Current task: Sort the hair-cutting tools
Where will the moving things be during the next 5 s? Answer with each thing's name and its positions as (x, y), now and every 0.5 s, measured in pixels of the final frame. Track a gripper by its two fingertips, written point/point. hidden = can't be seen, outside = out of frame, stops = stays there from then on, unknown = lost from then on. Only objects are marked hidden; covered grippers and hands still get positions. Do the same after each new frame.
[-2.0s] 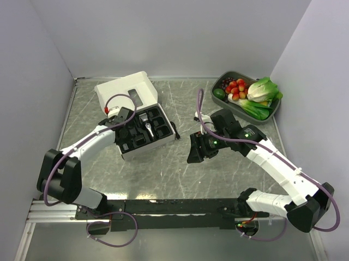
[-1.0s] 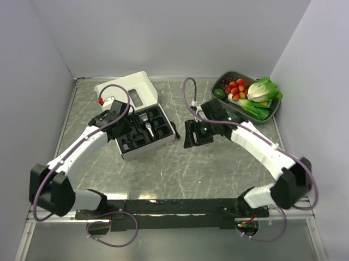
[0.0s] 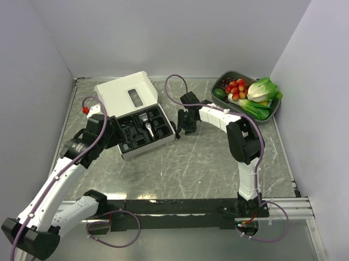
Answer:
black coiled cable: (175, 130) (175, 130) (176, 130) (180, 114) (145, 107) (132, 114) (128, 118) (126, 122) (125, 125) stops
robot's left gripper: (110, 140)/(124, 134) (111, 142)/(125, 136) (112, 142)/(126, 137) (112, 139)/(126, 133) (109, 134)/(127, 126) (109, 135)/(126, 127) (108, 139)/(125, 131) (109, 142)/(126, 135) (109, 145)/(126, 139) (109, 146)/(126, 140) (116, 137)/(127, 133)
robot's right gripper: (178, 132)/(186, 133) (175, 132)/(181, 133) (178, 134)/(178, 134) (183, 121)/(183, 121) (148, 114)/(148, 114) (129, 118)/(129, 118) (125, 121)/(125, 121) (124, 125)/(124, 125) (122, 128)/(123, 129) (122, 125)/(128, 130) (158, 104)/(163, 107)

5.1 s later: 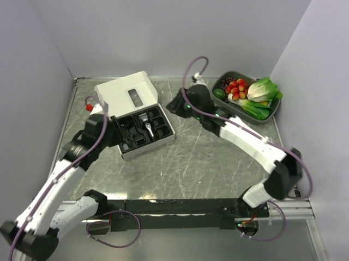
white hair clipper kit box: (136, 115) (136, 115) (136, 115) (137, 114) (137, 113) (137, 113) (137, 113) (140, 113) (153, 115) (165, 121) (168, 126)
black coiled cable: (125, 126) (125, 126) (125, 126) (123, 125) (123, 125) (123, 125) (123, 125) (126, 125) (137, 126) (148, 131) (150, 136)
robot's left gripper: (120, 134)/(126, 132) (119, 127)/(119, 127) (122, 130)/(122, 130) (123, 124)/(123, 124) (109, 109)/(117, 104) (106, 137)/(106, 137) (113, 144)/(113, 144) (119, 145)/(119, 145) (129, 144)/(129, 144) (141, 149)/(141, 149) (138, 145)/(139, 145)
robot's right gripper: (166, 106)/(171, 108) (191, 125)/(197, 125) (195, 130)/(200, 130) (196, 129)/(202, 129) (192, 117)/(199, 118) (184, 115)/(184, 115) (181, 125)/(181, 125) (175, 134)/(175, 134) (185, 140)/(185, 140) (197, 151)/(197, 151) (200, 150)/(200, 150)

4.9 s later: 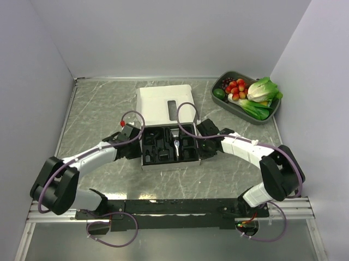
white hair clipper kit box: (168, 127) (168, 125) (168, 125) (168, 124) (167, 121) (167, 129) (168, 137) (168, 138) stops
robot's left gripper: (140, 155)/(141, 155) (120, 125)/(120, 125) (129, 119)/(129, 119) (138, 112)/(138, 112) (149, 108)/(149, 108) (146, 101)/(146, 101) (147, 113)/(147, 113) (132, 120)/(132, 120) (134, 128)/(134, 128) (138, 133)/(138, 133) (137, 141)/(137, 141)
robot's right gripper: (200, 158)/(200, 158) (205, 122)/(205, 122) (202, 118)/(202, 118) (192, 112)/(192, 112) (188, 111)/(188, 111) (190, 107)/(190, 107) (193, 115)/(193, 115) (206, 119)/(206, 119) (203, 123)/(203, 123) (196, 126)/(196, 126) (198, 137)/(198, 137)

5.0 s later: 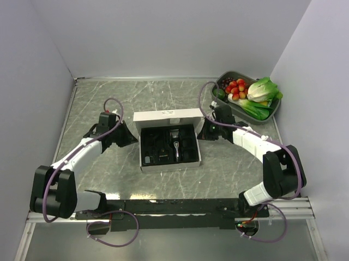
white hair clipper kit box: (169, 140) (169, 140) (169, 140) (169, 144) (170, 148) (170, 149) stops
robot's left gripper: (137, 141)/(137, 141) (135, 143)/(135, 143) (136, 134)/(136, 134) (139, 132)/(139, 132) (135, 140)/(135, 140) (131, 116)/(131, 116) (145, 136)/(145, 136) (145, 152)/(145, 152) (151, 149)/(151, 149) (136, 149)/(136, 149) (135, 157)/(135, 157)
robot's right gripper: (198, 137)/(198, 137) (201, 136)/(201, 136) (201, 134)/(201, 134) (200, 135)/(200, 135) (202, 135)/(202, 135) (201, 121)/(201, 121) (195, 137)/(195, 137) (198, 156)/(198, 156) (199, 156)/(199, 156) (210, 157)/(210, 157) (209, 155)/(209, 155)

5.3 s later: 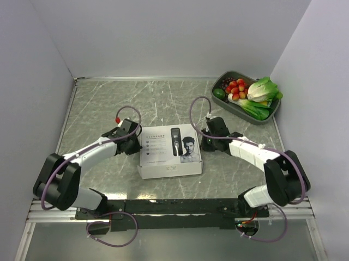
white hair clipper kit box: (170, 151) (171, 143) (171, 136) (171, 136) (171, 136) (171, 136) (171, 136) (171, 136) (171, 136) (172, 137) (173, 140)
robot's left gripper: (139, 150)/(139, 150) (143, 138)/(143, 138) (143, 128)/(143, 128) (133, 132)/(141, 129) (132, 141)/(139, 138) (133, 144)/(139, 141) (133, 145)/(139, 142) (133, 144)/(140, 141) (134, 145)/(140, 143) (136, 149)/(143, 147) (136, 154)/(143, 152)
robot's right gripper: (201, 148)/(201, 148) (199, 144)/(199, 144) (199, 132)/(199, 132) (200, 133)/(205, 133) (200, 135)/(205, 135) (201, 135)/(207, 136) (207, 147)/(213, 148) (204, 143)/(210, 144) (202, 144)/(208, 145) (202, 147)/(208, 148) (202, 152)/(209, 152)

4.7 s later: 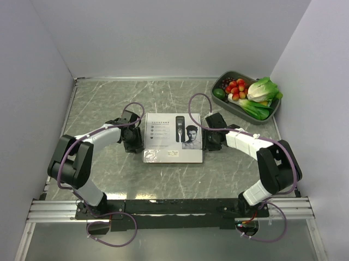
robot's right gripper: (202, 149)/(209, 149) (202, 153)/(209, 154) (202, 156)/(209, 157) (202, 162)/(208, 163) (200, 164)/(207, 165) (200, 165)/(207, 167) (203, 160)/(210, 161) (201, 147)/(208, 148) (198, 145)/(204, 145) (198, 148)/(205, 148) (200, 150)/(207, 150)

